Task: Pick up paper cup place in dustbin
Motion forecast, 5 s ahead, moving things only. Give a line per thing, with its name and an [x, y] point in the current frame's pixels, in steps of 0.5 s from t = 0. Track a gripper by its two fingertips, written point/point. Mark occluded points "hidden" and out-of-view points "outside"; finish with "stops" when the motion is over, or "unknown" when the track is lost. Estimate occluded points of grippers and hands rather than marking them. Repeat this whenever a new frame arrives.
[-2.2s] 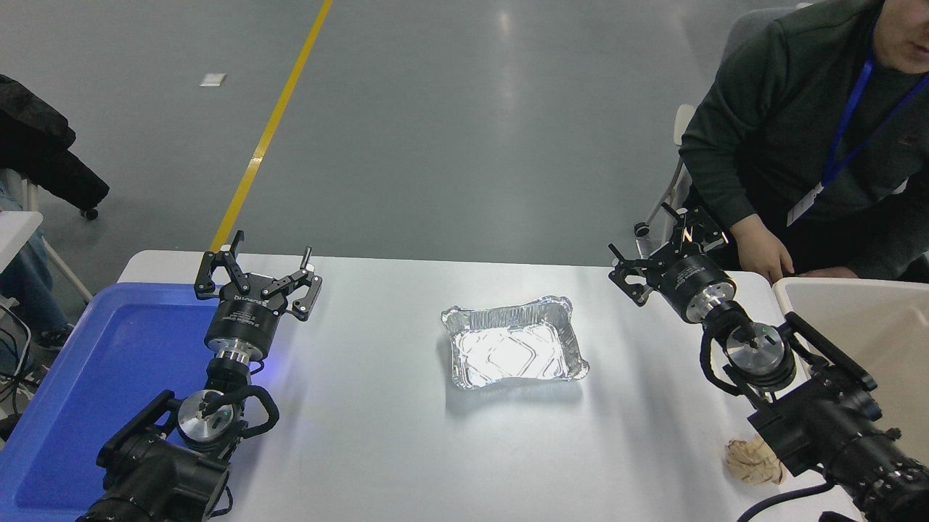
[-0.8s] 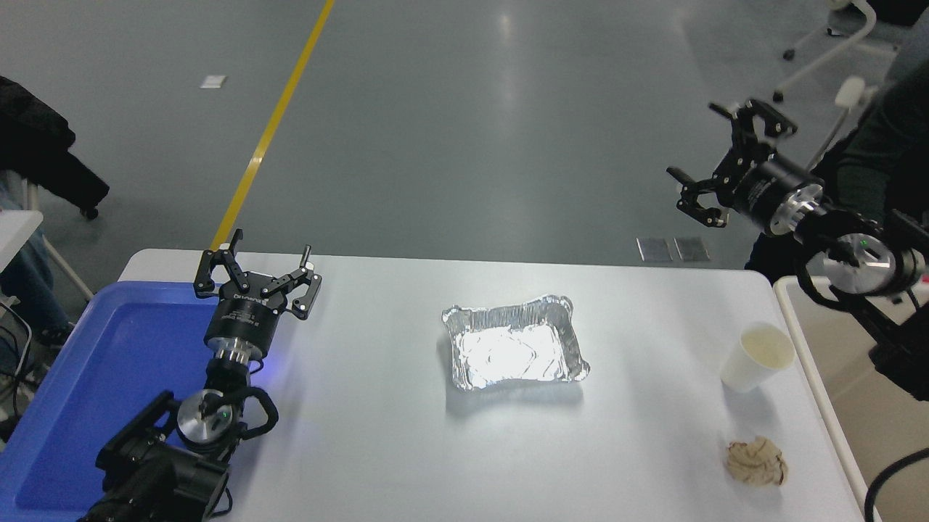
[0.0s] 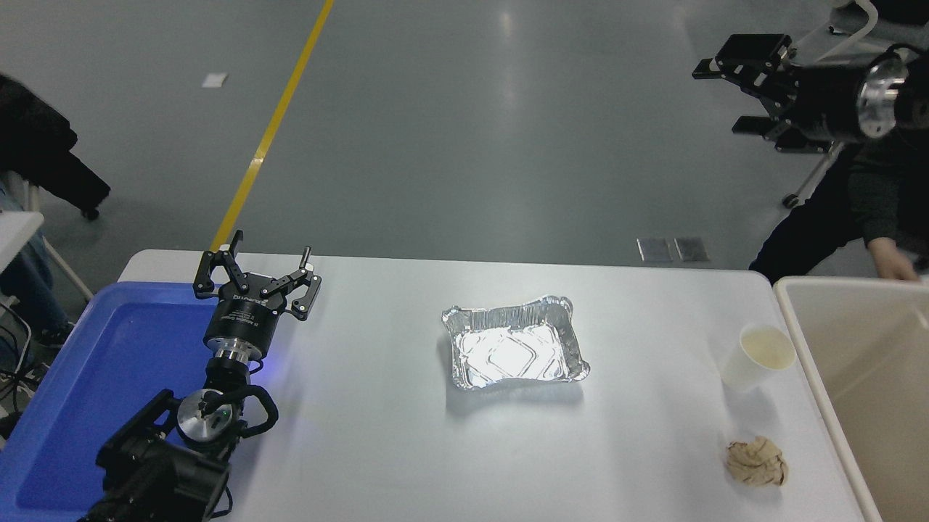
white paper cup: [756, 357] [756, 357] [756, 357] [756, 357] [756, 357] [756, 357] [756, 357] [756, 356] [756, 355] [761, 351] [778, 314]
robot's right gripper: [699, 63]/[727, 121] [738, 192]/[806, 204] [769, 302]/[847, 289] [775, 304]/[852, 295] [792, 296]/[866, 289] [786, 326]/[853, 319] [775, 334]/[839, 328] [759, 344]/[819, 341] [775, 350]/[811, 348] [798, 348]/[798, 348] [797, 321]/[797, 321]

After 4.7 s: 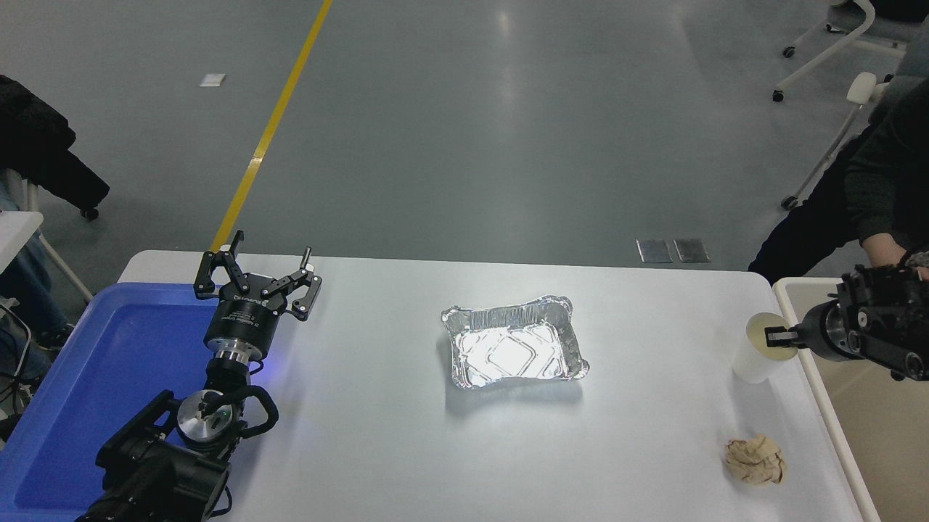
white paper cup: [764, 348] [788, 291] [871, 152] hidden hidden hidden hidden hidden hidden hidden hidden
robot's right gripper: [794, 345]/[794, 345] [816, 285]/[816, 285] [909, 146]/[909, 146] outside outside outside outside outside [917, 326]/[913, 383] [888, 211]/[901, 269] [854, 139]/[895, 188]

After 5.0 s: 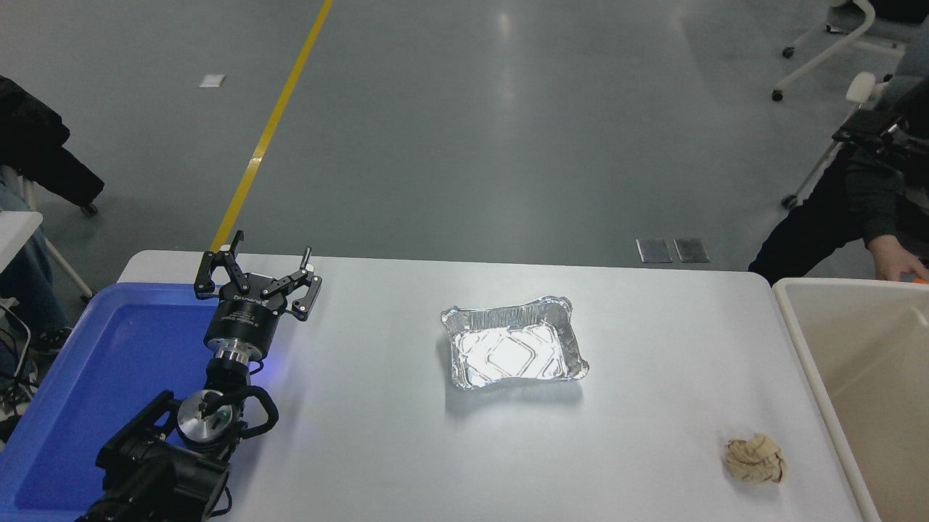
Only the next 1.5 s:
robot's right gripper: [849, 138]/[891, 187] [758, 157]/[827, 177] [677, 209]/[753, 201] [627, 289]/[705, 281]

